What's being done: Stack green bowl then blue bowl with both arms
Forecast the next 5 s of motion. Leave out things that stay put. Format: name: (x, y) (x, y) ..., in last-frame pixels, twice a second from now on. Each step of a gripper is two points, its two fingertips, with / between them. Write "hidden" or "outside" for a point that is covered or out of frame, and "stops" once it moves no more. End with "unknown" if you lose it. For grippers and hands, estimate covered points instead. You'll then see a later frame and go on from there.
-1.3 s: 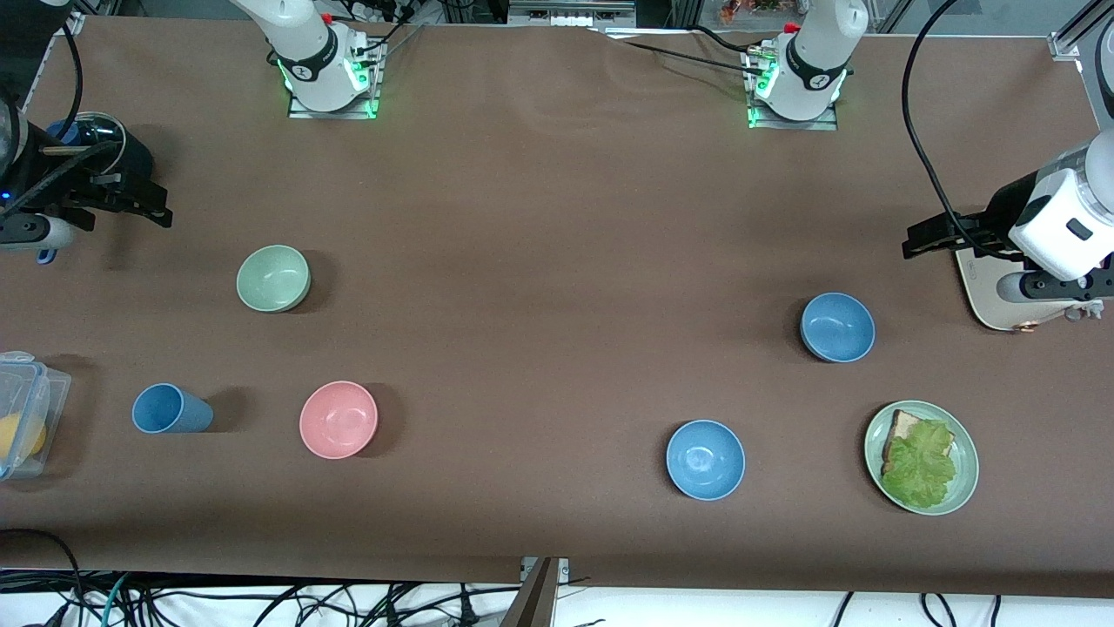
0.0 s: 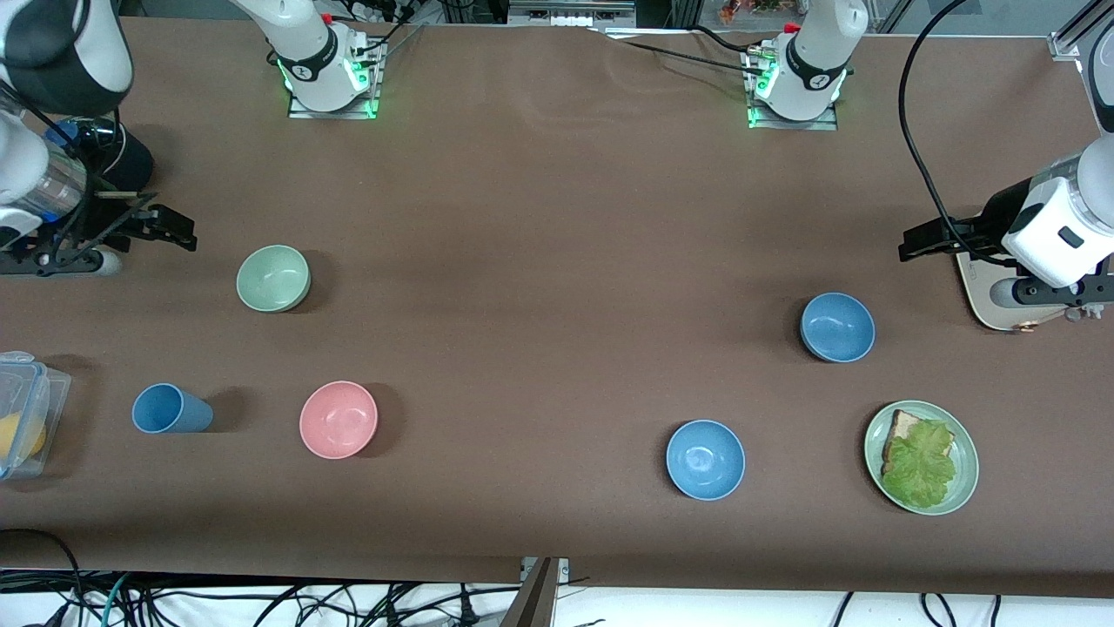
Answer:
green bowl: (273, 279) (273, 279) (273, 279) (273, 279) (281, 279) (361, 294) (451, 311) (541, 329) (552, 331) stops
robot's left gripper: (903, 253)/(968, 251) (903, 253)/(968, 251) (903, 253)/(968, 251) (903, 253)/(968, 251) (903, 253)/(968, 251) (912, 267)/(973, 262) (902, 309)/(956, 305) (876, 334)/(924, 337) (851, 332)/(894, 336) (848, 330)/(875, 332) (862, 334)/(864, 334)
robot's right gripper: (130, 246)/(191, 245) (171, 253)/(221, 251) (201, 265)/(247, 265) (211, 277)/(254, 277) (244, 284)/(259, 284) (332, 302)/(335, 302) (497, 317)/(499, 318) (483, 333)/(507, 343) (296, 316)/(354, 326) (185, 256)/(248, 264) (151, 245)/(213, 251)

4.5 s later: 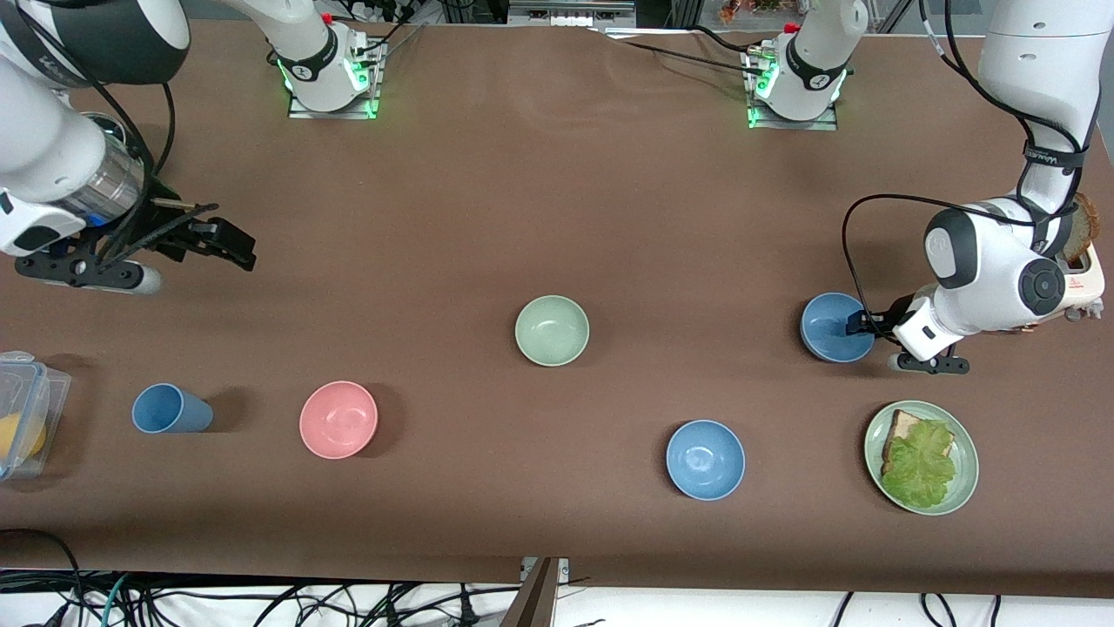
blue bowl: (837, 327) (827, 332) (802, 334) (645, 310) (597, 319) (553, 328) stops
robot's left gripper: (848, 330)/(874, 332) (862, 334)/(864, 334) (832, 342)/(834, 342) (680, 310)/(682, 310) (611, 309)/(613, 308) (588, 321)/(590, 321) (577, 328)/(597, 324) (595, 335)/(645, 323) (734, 322)/(791, 316) (867, 314)/(927, 314) (929, 284)/(995, 282)
robot's right gripper: (184, 255)/(248, 263) (151, 245)/(213, 251) (158, 245)/(220, 250) (162, 249)/(223, 254) (155, 249)/(217, 254) (147, 246)/(209, 249) (112, 234)/(175, 236) (120, 233)/(183, 234) (127, 226)/(190, 226) (118, 227)/(183, 225) (103, 231)/(171, 231)

